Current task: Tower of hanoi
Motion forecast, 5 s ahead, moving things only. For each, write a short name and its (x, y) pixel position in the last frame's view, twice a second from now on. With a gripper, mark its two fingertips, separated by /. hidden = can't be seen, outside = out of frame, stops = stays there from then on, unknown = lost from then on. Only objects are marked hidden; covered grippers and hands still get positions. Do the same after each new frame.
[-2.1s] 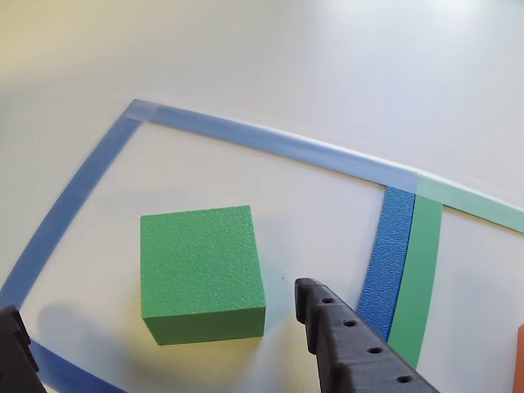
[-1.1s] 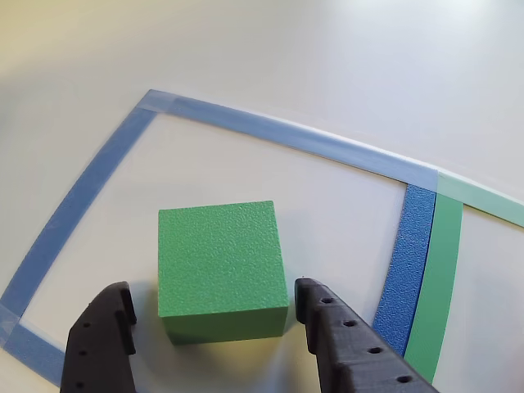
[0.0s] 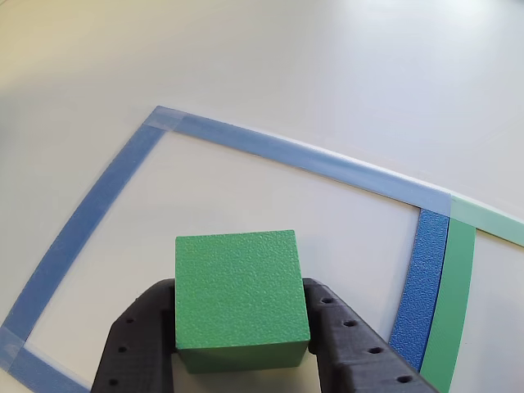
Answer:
small blue cube: hidden hidden hidden (391, 141) (382, 172) (411, 227) (467, 272) (503, 289) (521, 293) (522, 299) (522, 306)
large purple block: hidden hidden hidden (377, 145) (367, 179) (390, 242) (440, 291) (471, 309) (490, 313) (507, 315) (513, 320)
black robot gripper: (170, 282)/(308, 281) (170, 282)/(308, 281) (170, 282)/(308, 281) (170, 282)/(308, 281) (170, 282)/(308, 281) (170, 282)/(308, 281) (170, 282)/(308, 281) (170, 282)/(308, 281) (170, 282)/(308, 281) (170, 282)/(308, 281) (143, 283)/(306, 281)

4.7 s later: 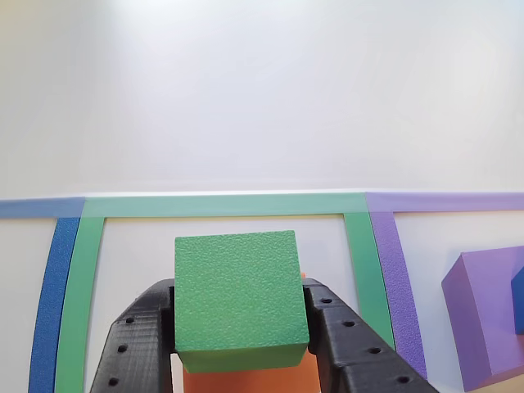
green cube: (241, 300) (239, 316) (238, 364) (195, 345) (127, 207) (73, 210) (21, 320) hidden hidden hidden hidden
small blue cube: (522, 301) (522, 308) (500, 358) (403, 322) (279, 164) (218, 145) (189, 247) (190, 320) (200, 335) (201, 325) (216, 313)
large purple block: (514, 316) (512, 323) (481, 365) (386, 324) (271, 168) (213, 150) (187, 252) (187, 326) (196, 345) (197, 341) (208, 332)
black robot gripper: (170, 282)/(308, 281) (125, 285)/(304, 281) (106, 286)/(303, 282) (227, 283)/(303, 282) (227, 284)/(303, 282) (117, 285)/(303, 282) (69, 293)/(303, 282) (49, 296)/(303, 282) (46, 297)/(303, 282) (40, 299)/(303, 282) (65, 294)/(303, 282)

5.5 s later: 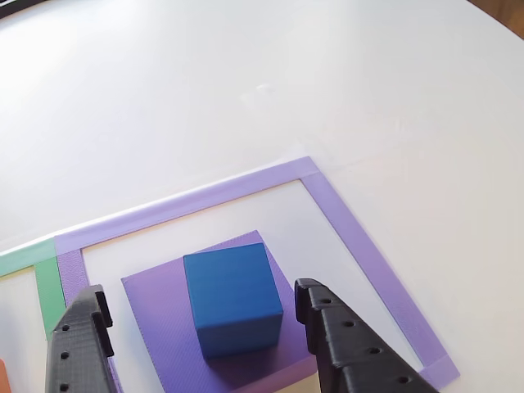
green cube: hidden hidden hidden (27, 391) (110, 253) (150, 260) (173, 313) (196, 366) (212, 371) (234, 352) (235, 346)
small blue cube: (233, 300) (246, 301) (256, 303) stops
large purple block: (222, 321) (225, 323) (231, 331) (253, 366) (283, 216) (328, 225) (376, 284) (424, 344) (451, 354) (472, 341) (480, 336)
black robot gripper: (97, 287)/(303, 282) (158, 284)/(304, 282) (207, 282)/(305, 282) stops

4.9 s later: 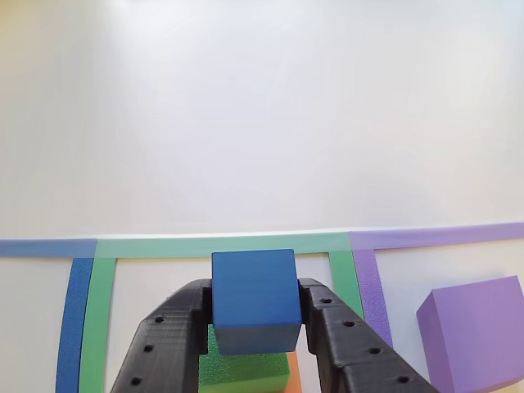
green cube: (236, 347) (234, 342) (233, 344) (182, 296) (131, 247) (80, 199) (26, 285) hidden hidden hidden hidden
small blue cube: (256, 301) (255, 303) (251, 315) (193, 273) (135, 230) (77, 188) (17, 276) hidden hidden hidden hidden
large purple block: (480, 337) (480, 331) (477, 337) (388, 271) (299, 205) (210, 139) (174, 207) (106, 295) (122, 329) (124, 301) (121, 293)
black robot gripper: (207, 282)/(305, 282) (206, 282)/(304, 282) (111, 285)/(303, 282) (157, 285)/(303, 282) (203, 284)/(303, 282) (249, 284)/(303, 282) (171, 281)/(303, 282) (12, 308)/(303, 282) (0, 319)/(303, 282) (0, 327)/(303, 282) (0, 333)/(303, 282)

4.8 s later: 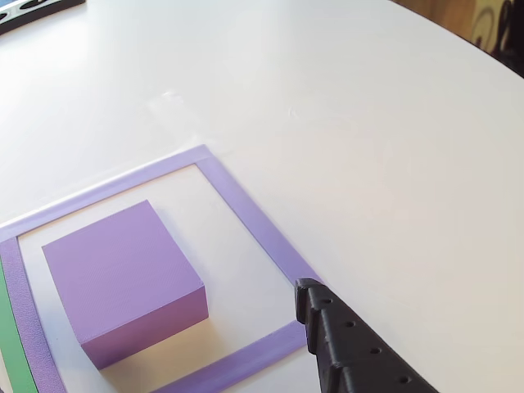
large purple block: (124, 284) (117, 306) (130, 303) (145, 287) (145, 291) (172, 307) (183, 314) (199, 309) (207, 304) stops
black robot gripper: (0, 332)/(303, 282) (0, 336)/(303, 282) (0, 336)/(303, 282) (0, 336)/(303, 282) (0, 336)/(303, 282) (0, 335)/(303, 282) (6, 319)/(303, 282) (64, 295)/(304, 282) (100, 286)/(305, 281) stops

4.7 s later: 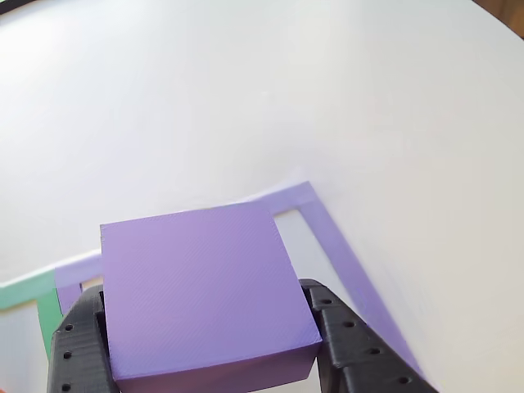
green cube: hidden hidden hidden (325, 223) (405, 273) (485, 324) (522, 340) hidden hidden hidden hidden
small blue cube: hidden hidden hidden (339, 219) (429, 264) (519, 309) hidden hidden hidden hidden hidden
large purple block: (207, 300) (207, 300) (207, 300) (207, 300) (207, 300) (207, 300) (207, 300) (207, 300) (204, 310) (207, 326) (231, 367)
black robot gripper: (100, 287)/(305, 282) (100, 286)/(305, 281) (100, 286)/(305, 281) (100, 286)/(305, 281) (100, 286)/(305, 281) (100, 286)/(305, 281) (100, 286)/(305, 281) (100, 286)/(305, 281) (78, 290)/(304, 281) (71, 292)/(303, 282) (126, 285)/(303, 282)

